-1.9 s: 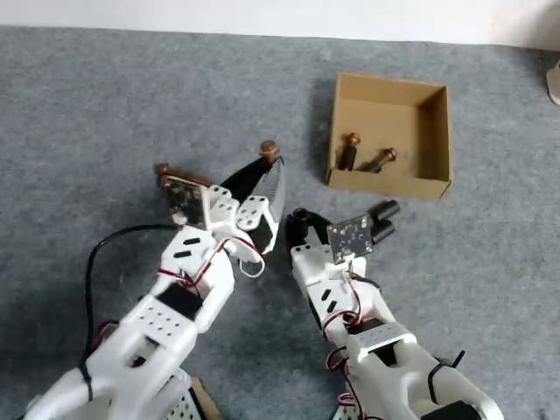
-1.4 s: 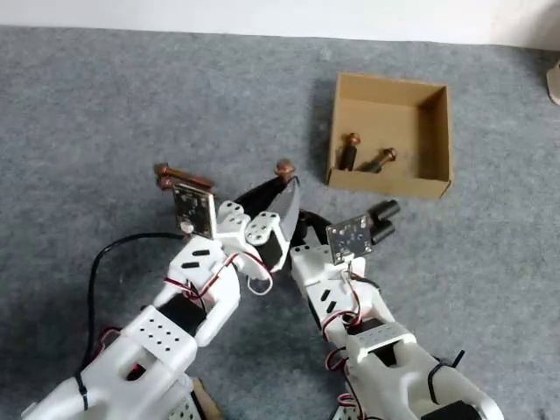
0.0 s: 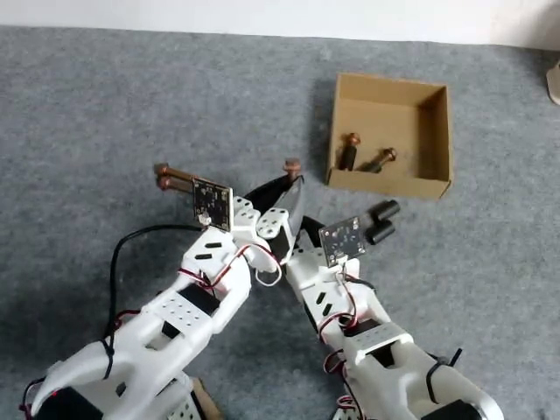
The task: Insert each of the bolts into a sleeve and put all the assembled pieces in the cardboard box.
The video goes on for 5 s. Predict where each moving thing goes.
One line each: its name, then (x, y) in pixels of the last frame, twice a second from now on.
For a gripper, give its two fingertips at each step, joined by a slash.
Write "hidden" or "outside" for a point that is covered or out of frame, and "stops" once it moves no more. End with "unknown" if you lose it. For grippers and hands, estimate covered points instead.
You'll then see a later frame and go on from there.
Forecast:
copper bolt: (291, 185) (290, 182) (289, 180) (291, 172) (289, 180) (287, 182) (287, 183) (287, 182) (287, 182) (301, 199) (322, 206)
left gripper: (290, 177)/(302, 176) (288, 173)/(300, 172) (286, 169)/(299, 168) (288, 161)/(301, 160) (287, 169)/(299, 169) (284, 171)/(297, 171) (284, 172)/(297, 172) (284, 171)/(296, 171) (283, 172)/(296, 172) (297, 189)/(313, 191) (286, 189)/(317, 205)
right gripper: (280, 220)/(297, 215) (278, 220)/(295, 216) (276, 221)/(293, 217) (276, 221)/(292, 217) (276, 221)/(292, 217) (276, 220)/(292, 216) (276, 220)/(292, 216) (276, 218)/(293, 214) (277, 216)/(294, 213) (296, 208)/(312, 206) (315, 208)/(332, 205)

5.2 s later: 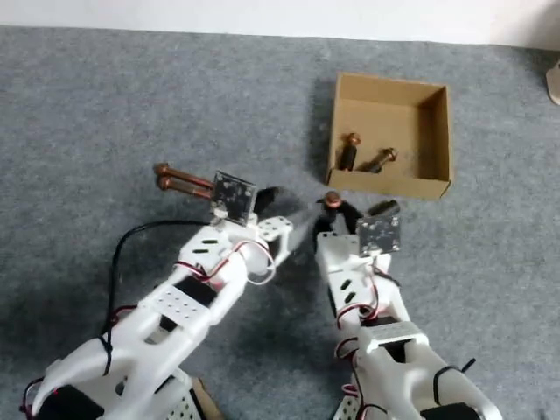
copper bolt: (331, 209) (374, 221) (391, 157) (385, 137) (381, 136) (376, 144) (367, 147) (359, 150) stops
black sleeve: (330, 214) hidden hidden hidden hidden hidden hidden (353, 162) stops
bolt with black sleeve: (379, 163) (379, 163) (379, 163) hidden hidden hidden hidden hidden hidden (409, 168) (409, 168)
left gripper: (282, 189)/(318, 210) (243, 174)/(267, 174) (243, 174)/(267, 175) (243, 174)/(267, 175) (243, 174)/(267, 175) (242, 174)/(266, 175) (239, 172)/(262, 173) (236, 171)/(259, 172) (235, 171)/(257, 171) (220, 167)/(243, 167) (215, 166)/(238, 165)
right gripper: (323, 207)/(340, 205) (363, 219)/(382, 220) (379, 154)/(399, 157) (373, 133)/(393, 135) (370, 132)/(389, 133) (370, 139)/(391, 140) (376, 140)/(400, 144) (381, 140)/(409, 147) (391, 164)/(414, 175) (383, 202)/(402, 216) (378, 217)/(395, 232)

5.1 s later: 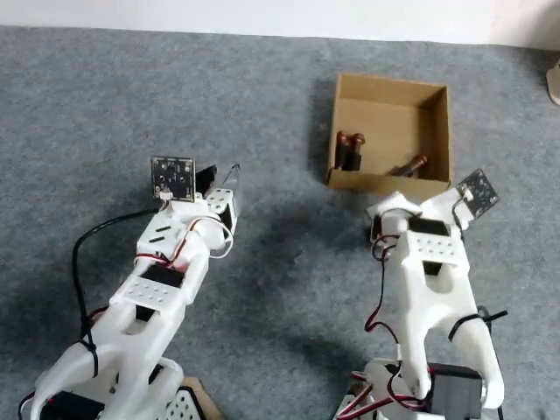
left gripper: (215, 166)/(238, 165) (215, 166)/(238, 165) (217, 164)/(240, 163) (204, 176)/(226, 178) (172, 203)/(192, 200) (163, 210)/(179, 197) (158, 209)/(173, 194) (153, 201)/(165, 185) (157, 195)/(168, 179) (165, 192)/(175, 176) (172, 192)/(181, 177)

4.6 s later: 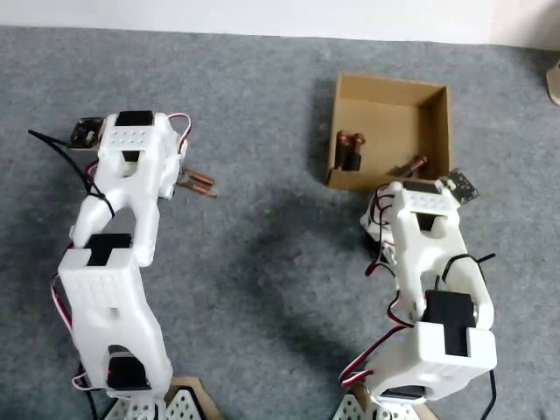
copper bolt: (187, 186) (187, 188) (185, 196) (191, 203) (201, 205) (210, 195) (222, 179) (235, 153) (257, 140) (292, 149) (303, 158)
black sleeve: hidden hidden hidden hidden hidden (361, 215) (349, 192) (345, 189) (339, 193) (328, 199) (315, 205)
left gripper: (166, 192)/(176, 176) (173, 192)/(183, 177) (173, 197)/(181, 185) (179, 202)/(187, 193) (190, 200)/(200, 193) (200, 186)/(211, 181) (213, 167)/(225, 164) (226, 141)/(239, 138) (249, 127)/(263, 126) (287, 138)/(301, 137) (299, 146)/(314, 147)
right gripper: (376, 224)/(385, 241) (376, 224)/(385, 241) (376, 225)/(385, 241) (373, 229)/(384, 243) (363, 232)/(377, 241) (352, 217)/(370, 221) (339, 192)/(358, 192) (335, 189)/(353, 189) (330, 194)/(348, 193) (319, 199)/(337, 197) (306, 205)/(324, 203)

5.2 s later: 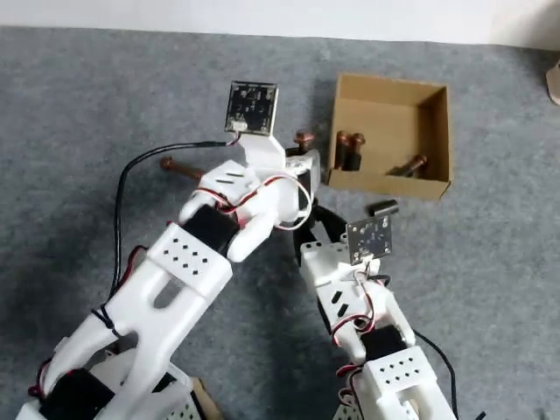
copper bolt: (303, 162) (309, 170) (310, 171) (308, 165) (306, 162) (299, 170) (304, 179) (318, 185) (333, 190) (354, 198) (360, 215)
black sleeve: (309, 207) hidden hidden hidden hidden hidden hidden hidden hidden (353, 202) (359, 217)
left gripper: (299, 150)/(314, 150) (307, 158)/(322, 160) (308, 158)/(323, 160) (307, 151)/(322, 153) (303, 148)/(318, 150) (296, 157)/(311, 159) (300, 168)/(315, 171) (301, 174)/(325, 179) (301, 179)/(336, 187) (263, 192)/(306, 200) (180, 200)/(209, 196)
right gripper: (300, 207)/(318, 206) (296, 210)/(313, 207) (294, 211)/(312, 208) (294, 211)/(312, 208) (294, 211)/(312, 208) (293, 211)/(311, 208) (297, 207)/(315, 205) (311, 202)/(329, 201) (324, 198)/(342, 197) (345, 197)/(363, 196) (349, 215)/(369, 215)

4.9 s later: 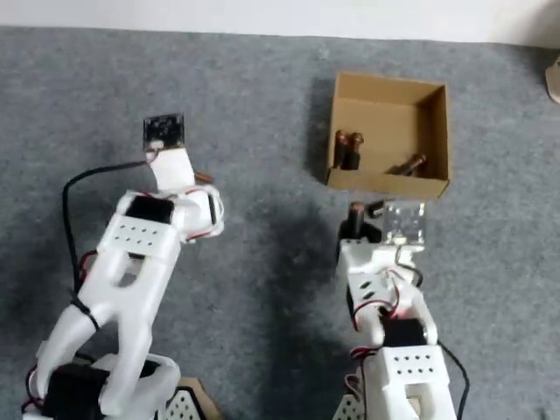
copper bolt: (355, 224) (379, 178) (380, 156) (382, 141) (383, 155) (382, 156) (382, 156) (383, 154) (384, 149) (385, 145) (385, 144)
black sleeve: (354, 227) (378, 180) hidden hidden hidden (384, 151) (384, 151) (384, 149) (385, 145) (386, 142) (386, 141)
left gripper: (182, 199)/(210, 196) (172, 206)/(203, 197) (172, 208)/(210, 201) (173, 210)/(215, 205) (173, 210)/(216, 205) (173, 210)/(216, 205) (173, 210)/(216, 205) (174, 211)/(216, 203) (176, 211)/(215, 199) (177, 212)/(214, 195) (173, 201)/(205, 184)
right gripper: (345, 225)/(364, 225) (368, 176)/(388, 177) (370, 154)/(390, 155) (373, 137)/(393, 141) (378, 144)/(401, 153) (391, 160)/(410, 175) (388, 183)/(402, 201) (382, 190)/(393, 211) (381, 190)/(391, 212) stops

